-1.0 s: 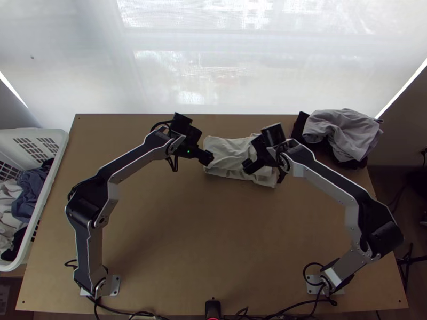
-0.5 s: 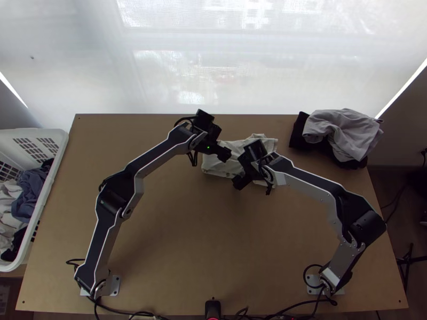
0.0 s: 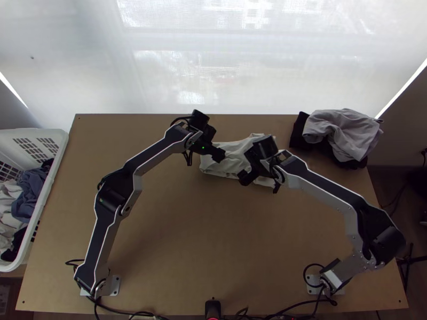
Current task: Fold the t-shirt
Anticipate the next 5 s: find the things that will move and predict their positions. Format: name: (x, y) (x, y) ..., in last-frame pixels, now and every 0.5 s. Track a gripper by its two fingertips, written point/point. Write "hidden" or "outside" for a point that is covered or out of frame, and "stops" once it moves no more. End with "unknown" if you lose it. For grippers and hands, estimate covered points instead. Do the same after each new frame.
off-white t-shirt: (240, 160) (240, 160) (240, 160) (241, 159) (242, 158) (245, 156) (273, 137) (352, 118) (402, 114) (369, 121) (351, 125)
robot's left gripper: (210, 149)/(225, 158) (212, 149)/(227, 158) (213, 152)/(229, 161) (213, 154)/(229, 163) (215, 149)/(230, 159) (193, 117)/(213, 126) (146, 116)/(169, 124) (112, 136)/(136, 140) (99, 151)/(123, 154) (90, 154)/(114, 155) (87, 156)/(111, 157)
robot's right gripper: (239, 172)/(256, 158) (232, 183)/(244, 163) (227, 185)/(237, 165) (228, 175)/(237, 156) (234, 165)/(235, 163) (237, 157)/(238, 155) (273, 126)/(275, 124) (362, 99)/(366, 98) (425, 95)/outside (366, 102)/(368, 102) (336, 115)/(339, 115)

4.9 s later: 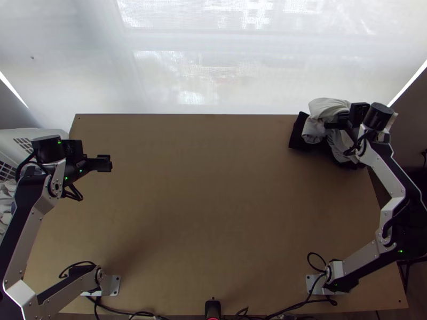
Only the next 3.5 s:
off-white t-shirt: (351, 125) (350, 128) (350, 132) stops
robot's left gripper: (87, 156)/(111, 157) (87, 156)/(111, 158) (90, 162)/(115, 164) (92, 168)/(116, 170) (90, 170)/(114, 172) (86, 185)/(112, 188) (87, 197)/(113, 199) (85, 201)/(110, 202)
robot's right gripper: (340, 110)/(342, 109) (325, 138)/(346, 137) (336, 118)/(364, 115) (318, 129)/(341, 127) (329, 108)/(357, 105) (321, 144)/(354, 141) (336, 187)/(359, 197) (350, 201)/(366, 220)

